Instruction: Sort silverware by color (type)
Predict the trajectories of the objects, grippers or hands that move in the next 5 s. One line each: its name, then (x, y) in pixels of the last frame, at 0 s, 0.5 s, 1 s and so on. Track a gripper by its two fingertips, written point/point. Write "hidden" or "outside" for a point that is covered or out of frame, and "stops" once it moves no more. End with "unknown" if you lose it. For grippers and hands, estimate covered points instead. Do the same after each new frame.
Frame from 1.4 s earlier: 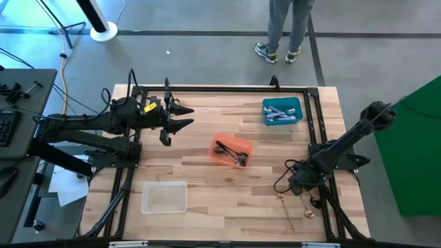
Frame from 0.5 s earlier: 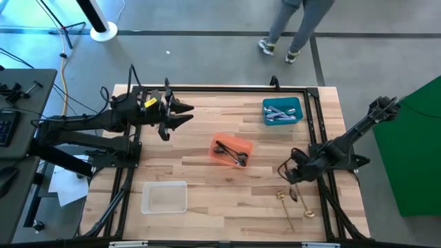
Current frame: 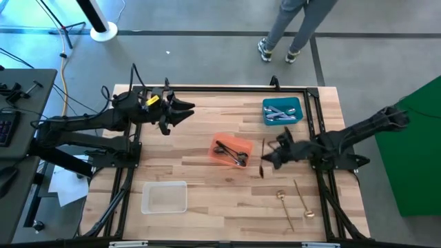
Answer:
black spoon: (262, 161) (251, 148) (239, 135) (228, 122) (227, 126) (226, 129) (226, 138) (230, 149) (232, 152) stops
robot's left gripper: (195, 106)/(195, 111) (205, 108)/(204, 115) (207, 108)/(207, 116) (207, 108)/(207, 116) (207, 108)/(207, 116) (207, 110)/(207, 118) (198, 102)/(198, 111) stops
robot's right gripper: (262, 157)/(262, 157) (241, 123)/(241, 123) (229, 119)/(229, 119) (228, 120)/(228, 120) (226, 128)/(226, 128) (226, 128)/(226, 128) (221, 136)/(221, 136) (232, 147)/(232, 147) (233, 151)/(233, 151) stops

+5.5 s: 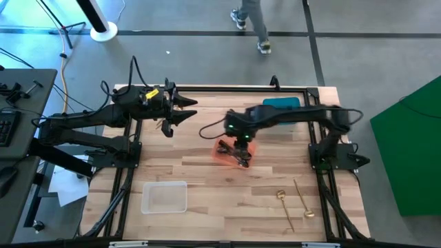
gold spoon: (170, 118) (170, 118) (170, 118) (170, 118) (170, 118) (170, 118) (170, 118) (170, 118) (170, 117) (172, 116) (179, 112)
robot's left gripper: (198, 103)/(197, 111) (198, 103)/(198, 112) (199, 104)/(198, 112) (199, 105)/(199, 113) (199, 106)/(199, 114) (192, 96)/(196, 102) (172, 102)/(177, 105) (172, 111)/(176, 115) (172, 114)/(176, 118) (174, 115)/(174, 115) (180, 112)/(180, 112)
robot's right gripper: (237, 148)/(238, 143) (240, 133)/(241, 128) (240, 128)/(240, 122) (240, 127)/(240, 120) (240, 126)/(240, 120) (240, 124)/(240, 118) stops

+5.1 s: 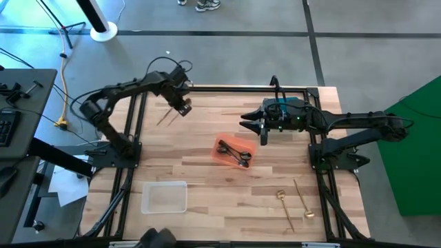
gold spoon: (181, 112) (208, 110) (208, 115) (209, 120) (209, 119) (214, 122) stops
robot's left gripper: (183, 109)/(183, 109) (209, 108)/(209, 108) (211, 121)/(211, 121) (211, 120)/(211, 120) (211, 119)/(211, 119) (216, 122)/(216, 122) (216, 121)/(216, 121) (216, 120)/(216, 121) (215, 117)/(216, 124) (217, 116)/(218, 121) (217, 119)/(217, 120)
robot's right gripper: (240, 123)/(241, 117) (240, 123)/(241, 117) (240, 119)/(240, 113) (240, 119)/(240, 113) (237, 120)/(237, 114) (213, 121)/(214, 115) (213, 119)/(213, 116) stops

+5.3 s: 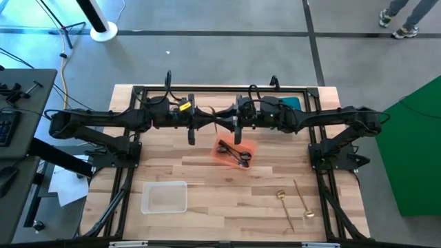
gold spoon: (214, 118) (203, 113) (199, 117) (199, 117) (199, 118) (186, 149) (173, 183) (168, 192) stops
robot's left gripper: (217, 117)/(217, 117) (205, 113)/(205, 113) (201, 117)/(201, 117) (201, 116)/(201, 116) (201, 118)/(201, 118) (194, 137)/(194, 137) (173, 187)/(173, 187) (170, 196)/(170, 196) (171, 193)/(171, 193) (169, 193)/(169, 193) (172, 190)/(170, 194)
robot's right gripper: (213, 121)/(213, 117) (229, 114)/(231, 104) (244, 109)/(247, 98) (243, 117)/(244, 107) stops

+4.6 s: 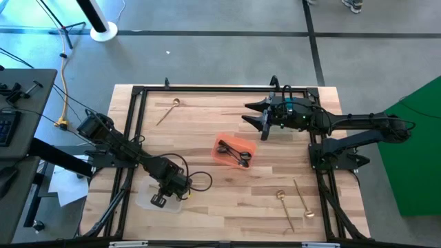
robot's left gripper: (170, 193)/(169, 193) (173, 190)/(170, 195) (170, 182)/(167, 188) (203, 119)/(203, 126) (212, 114)/(212, 120) stops
robot's right gripper: (242, 116)/(245, 106) (242, 116)/(245, 106) (242, 116)/(245, 106) (242, 116)/(245, 107) (242, 117)/(244, 107) (242, 117)/(244, 107) (242, 117)/(244, 107) (245, 138)/(246, 132) (284, 183)/(291, 178) (298, 197)/(307, 194) (301, 200)/(307, 197)

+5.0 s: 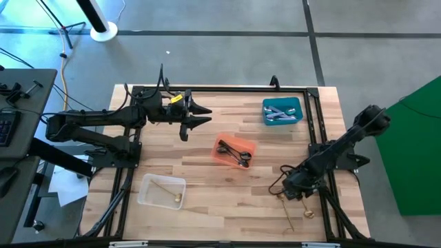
gold spoon: (304, 202) (304, 201) (302, 199) (292, 190) (266, 162) (250, 142) (236, 125) (236, 121) (236, 121) (235, 124) (230, 124)
robot's right gripper: (301, 200)/(307, 197) (305, 199)/(305, 199) (302, 199)/(302, 199) (295, 192)/(295, 192) (261, 160)/(261, 160) (236, 124)/(236, 124) (236, 125)/(236, 125) (236, 120)/(236, 120) (235, 121)/(235, 121) (236, 122)/(236, 122) (230, 122)/(230, 122)

